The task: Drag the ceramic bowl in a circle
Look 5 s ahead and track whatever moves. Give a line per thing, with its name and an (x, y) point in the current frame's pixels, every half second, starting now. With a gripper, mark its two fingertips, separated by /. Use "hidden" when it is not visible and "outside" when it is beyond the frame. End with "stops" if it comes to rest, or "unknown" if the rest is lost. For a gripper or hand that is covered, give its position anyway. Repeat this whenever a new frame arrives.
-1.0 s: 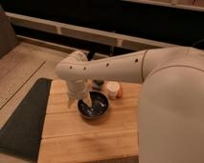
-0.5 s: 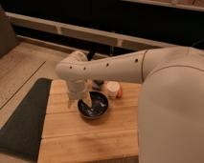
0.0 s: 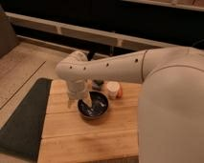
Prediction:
black ceramic bowl: (93, 105) (93, 105) (93, 105) (93, 105) (93, 105) (93, 105) (93, 105) (93, 105) (93, 105) (91, 105) (88, 105)
robot's right gripper: (70, 109)/(90, 106) (70, 108)/(90, 106) (70, 108)/(90, 106) (77, 102)/(96, 98) (90, 93)/(108, 91) (91, 95)/(109, 92) (106, 101)/(123, 99) (101, 104)/(117, 103) (100, 106)/(111, 105) (106, 106)/(108, 106) (98, 99)/(99, 98)

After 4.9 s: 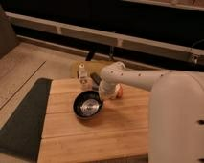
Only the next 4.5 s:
black ceramic bowl: (88, 105) (87, 104) (100, 101) (91, 100) (83, 100) (82, 105) (96, 104) (91, 104) (87, 103) (91, 101)
robot's right gripper: (101, 100)/(102, 100) (98, 97)/(99, 96) (111, 94)/(112, 93) (109, 90)/(110, 90) (95, 93)/(96, 93) (93, 98)/(95, 97) (107, 98)/(108, 97) (108, 93)/(109, 93) (99, 95)/(100, 95) (100, 97)/(107, 94)

